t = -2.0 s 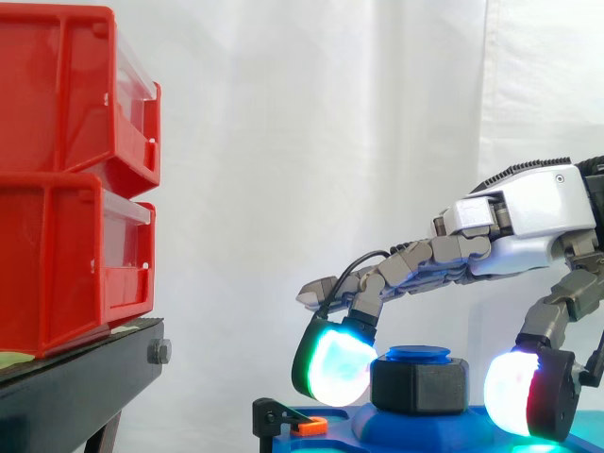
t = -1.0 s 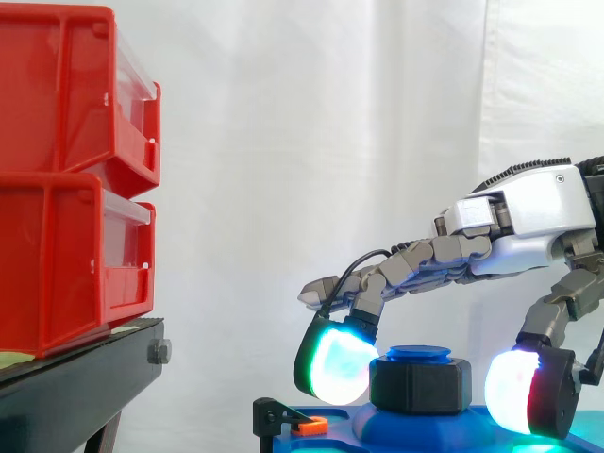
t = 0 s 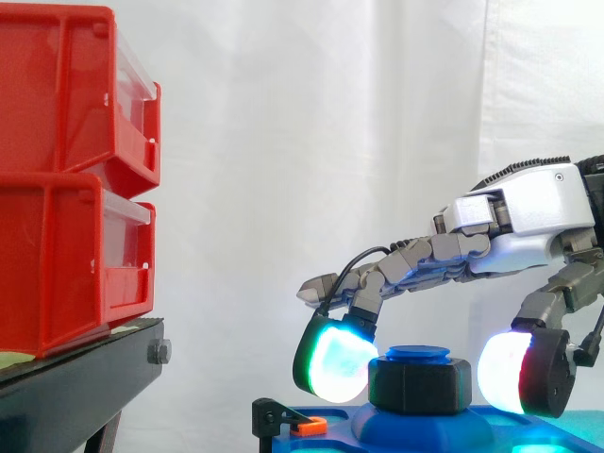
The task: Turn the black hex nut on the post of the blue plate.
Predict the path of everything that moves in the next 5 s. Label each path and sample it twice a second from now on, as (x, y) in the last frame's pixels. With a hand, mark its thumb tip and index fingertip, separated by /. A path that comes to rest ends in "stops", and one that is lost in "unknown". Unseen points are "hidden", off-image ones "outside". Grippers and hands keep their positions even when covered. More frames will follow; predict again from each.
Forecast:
robot hand with glowing fingertips: (494, 393)/(348, 388) (491, 399)/(352, 388) (489, 404)/(355, 389) (490, 406)/(357, 390) (490, 406)/(357, 390) (489, 402)/(356, 387) (500, 383)/(360, 370) (524, 319)/(372, 310) (560, 208)/(412, 209) (601, 139)/(455, 152) outside

